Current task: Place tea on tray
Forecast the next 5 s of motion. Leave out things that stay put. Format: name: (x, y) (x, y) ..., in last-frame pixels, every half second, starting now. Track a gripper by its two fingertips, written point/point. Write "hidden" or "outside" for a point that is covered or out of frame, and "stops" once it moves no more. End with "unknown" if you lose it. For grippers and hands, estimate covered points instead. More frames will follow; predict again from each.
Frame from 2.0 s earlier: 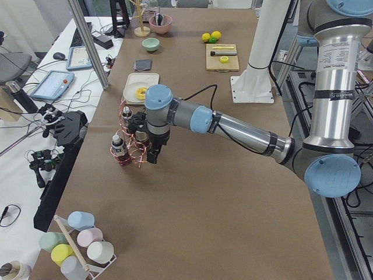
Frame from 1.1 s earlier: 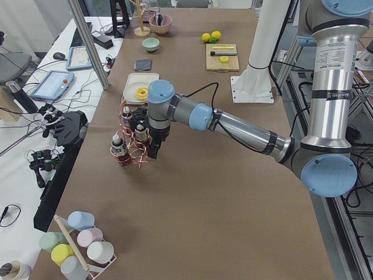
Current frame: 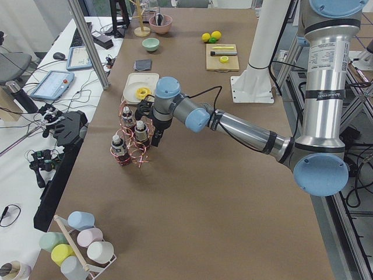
tea bottle with white cap: (142, 136) (142, 136) (142, 136) (142, 136) (142, 136) (141, 132) (140, 129) (140, 122) (147, 105) (154, 88) (164, 78)
robot's left gripper: (157, 140)/(162, 125) (151, 132)/(156, 118) (143, 132)/(149, 120) (143, 132)/(148, 121) (141, 131)/(146, 122) (141, 129)/(144, 124) (140, 126)/(142, 122) (135, 113)/(138, 108) (138, 93)/(141, 88) (144, 76)/(146, 71) (166, 61)/(167, 58)

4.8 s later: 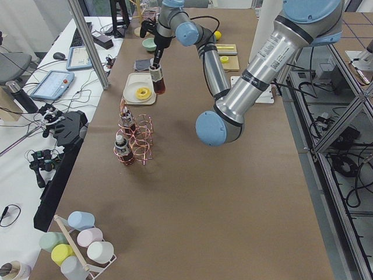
tea bottle with white cap: (157, 79) (172, 77) (186, 76) (190, 77) stops
robot's left gripper: (154, 68)/(155, 64) (178, 61)/(179, 57) (188, 64)/(189, 61) (191, 68)/(191, 65) (191, 69)/(192, 64) (183, 66)/(186, 57) (167, 78)/(172, 68) (159, 92)/(166, 81) (158, 96)/(166, 86) stops
robot's right gripper: outside outside outside outside outside outside (170, 10)/(176, 8) (179, 33)/(186, 28) (187, 51)/(190, 44) (188, 62)/(189, 54) (190, 66)/(190, 60)

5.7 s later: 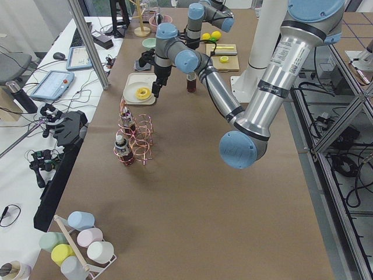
tea bottle with white cap: (192, 78) (176, 72) (160, 66) (147, 62) (142, 64) (141, 66) (142, 67) (142, 68) hidden hidden (142, 68)
robot's left gripper: (157, 97)/(165, 86) (157, 97)/(164, 85) (157, 96)/(164, 84) (157, 94)/(163, 83) (156, 94)/(162, 83) (155, 94)/(161, 83) (154, 94)/(161, 83) (154, 94)/(161, 82) (150, 95)/(156, 83) (139, 110)/(147, 99) (142, 144)/(152, 129)
robot's right gripper: (192, 67)/(192, 63) (190, 65)/(190, 62) (165, 53)/(165, 50) (138, 51)/(139, 48) (136, 53)/(137, 50) (138, 56)/(139, 53) (138, 57)/(139, 54) (138, 58)/(140, 52) (139, 43)/(141, 37) (151, 21)/(151, 16) (170, 2)/outside

